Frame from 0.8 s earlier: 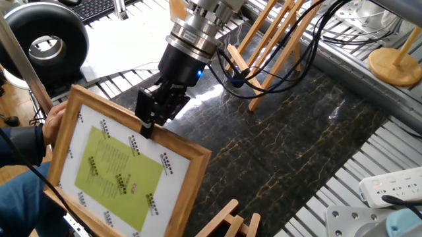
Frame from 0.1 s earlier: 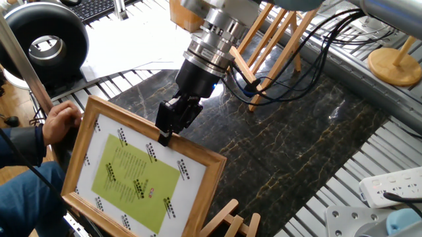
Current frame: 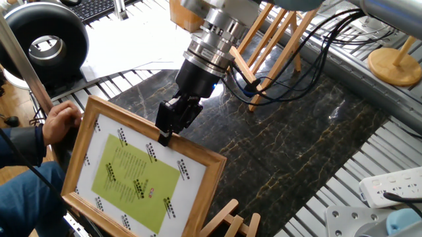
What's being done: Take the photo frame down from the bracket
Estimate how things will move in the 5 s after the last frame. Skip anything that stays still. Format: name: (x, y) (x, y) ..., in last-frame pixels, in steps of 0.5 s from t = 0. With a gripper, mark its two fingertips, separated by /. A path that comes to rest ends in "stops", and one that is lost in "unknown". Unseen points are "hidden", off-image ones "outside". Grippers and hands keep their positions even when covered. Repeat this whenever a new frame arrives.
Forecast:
wooden photo frame: (136, 181) (139, 181) (141, 180) (143, 180) (144, 182) (144, 185) (152, 183) (152, 182) (146, 190) (141, 197) (139, 200)
gripper: (161, 141)/(161, 141) (169, 141)/(170, 141) (173, 141)/(174, 141) (171, 140)/(171, 140) (165, 142)/(166, 142) (172, 144)/(172, 144) (183, 143)/(183, 143) (184, 143)/(190, 139) (178, 145)/(193, 135) (173, 147)/(191, 137) (178, 148)/(196, 136)

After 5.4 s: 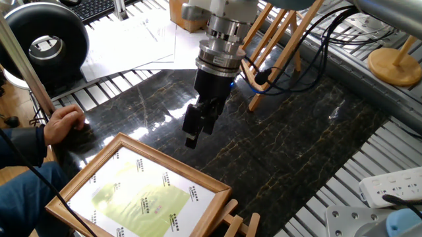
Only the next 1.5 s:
wooden photo frame: (139, 200) (139, 200) (129, 199) (119, 199)
gripper: (187, 145)/(204, 133) (189, 136)/(197, 131) (189, 122)/(190, 122) (200, 112)/(200, 112)

